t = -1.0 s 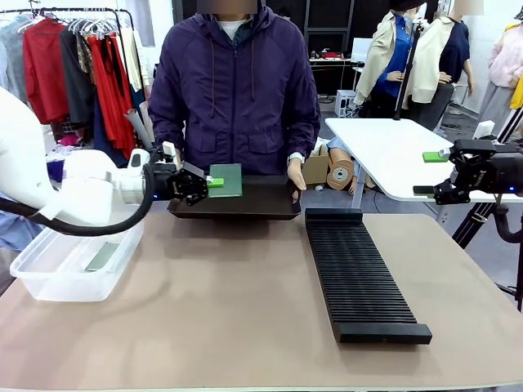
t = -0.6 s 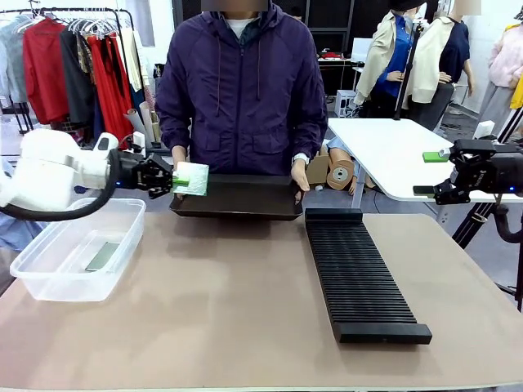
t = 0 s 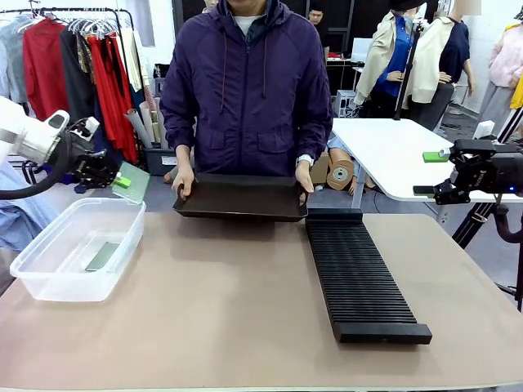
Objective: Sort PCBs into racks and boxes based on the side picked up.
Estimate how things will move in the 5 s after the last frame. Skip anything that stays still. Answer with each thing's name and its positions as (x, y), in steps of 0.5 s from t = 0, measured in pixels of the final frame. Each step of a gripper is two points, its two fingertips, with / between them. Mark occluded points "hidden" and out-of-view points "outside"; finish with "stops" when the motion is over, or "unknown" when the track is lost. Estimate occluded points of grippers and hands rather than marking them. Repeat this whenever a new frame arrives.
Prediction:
green circuit board: (131, 182) (103, 191) (84, 200) (90, 216) (98, 235) (104, 241) (108, 243) (106, 252) stops
robot's left gripper: (129, 185)/(129, 186) (102, 193)/(102, 193) (84, 201)/(83, 201) (90, 218)/(89, 218) (97, 237)/(96, 237) (104, 243)/(104, 243) (111, 239)/(106, 241) (115, 233)/(97, 240) (108, 221)/(81, 228) stops

